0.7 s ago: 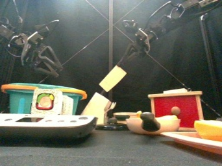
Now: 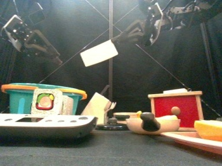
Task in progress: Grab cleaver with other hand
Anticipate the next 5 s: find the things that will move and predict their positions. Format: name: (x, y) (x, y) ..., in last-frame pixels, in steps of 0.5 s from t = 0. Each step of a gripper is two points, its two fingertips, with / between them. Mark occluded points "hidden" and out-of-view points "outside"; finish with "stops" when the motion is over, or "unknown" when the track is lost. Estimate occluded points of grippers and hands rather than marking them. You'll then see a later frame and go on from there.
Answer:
toy cleaver with pale blade and black handle: (103, 51) (91, 35) (90, 30) (91, 27) (92, 25) (92, 24) (92, 23) (92, 22) (91, 20) (89, 18) (89, 16)
left gripper: (59, 55)/(61, 64) (57, 48)/(61, 57) (57, 31)/(63, 42) (57, 13)/(65, 23) (57, 1)/(66, 11) (58, 1)/(66, 13) (60, 2)/(68, 17) (56, 15)/(65, 31) (57, 14)/(64, 30) (60, 9)/(64, 25) (63, 9)/(65, 23)
right gripper: (115, 39)/(117, 42) (111, 23)/(114, 27) (111, 18)/(114, 22) (112, 16)/(115, 20) (113, 14)/(115, 18) (113, 13)/(116, 17) (113, 12)/(116, 16) (113, 12)/(116, 16) (112, 10)/(115, 14) (111, 7)/(114, 11) (110, 6)/(112, 10)

